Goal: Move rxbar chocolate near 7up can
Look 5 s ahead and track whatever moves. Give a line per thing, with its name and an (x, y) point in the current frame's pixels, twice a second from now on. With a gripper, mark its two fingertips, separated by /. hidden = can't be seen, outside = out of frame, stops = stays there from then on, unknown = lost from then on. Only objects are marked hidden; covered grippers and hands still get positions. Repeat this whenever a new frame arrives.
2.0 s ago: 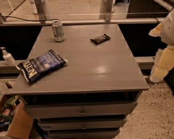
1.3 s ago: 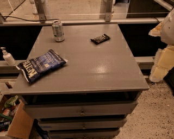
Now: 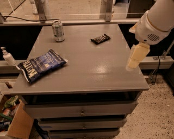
robot gripper: (129, 69)/(129, 31) (122, 62)/(126, 29) (115, 57)/(121, 27) (108, 53)/(115, 25) (101, 48)/(110, 24) (97, 47)/(107, 24) (94, 46)/(104, 26) (93, 45)/(102, 29) (93, 45)/(99, 32) (94, 43)/(95, 36) (95, 39)/(93, 35)

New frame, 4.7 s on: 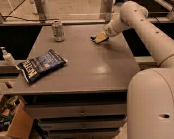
black rxbar chocolate bar: (100, 39) (97, 37) (92, 36) (84, 34) (77, 32) (71, 31) (64, 31) (63, 35) (64, 38) (65, 41) (65, 42)
robot gripper: (95, 42)/(93, 36) (94, 38)/(93, 35) (90, 35)/(89, 33) (83, 33)/(82, 30) (76, 31)/(75, 29) (69, 31)/(68, 28) (64, 32)/(63, 29) (63, 36)/(62, 33) (63, 40)/(63, 36) (64, 43)/(63, 38) (65, 47)/(63, 37)

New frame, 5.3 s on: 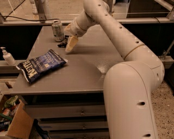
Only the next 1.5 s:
robot gripper: (67, 51)/(64, 30) (70, 50)/(68, 24) (80, 46)/(81, 20) (88, 43)/(92, 17)

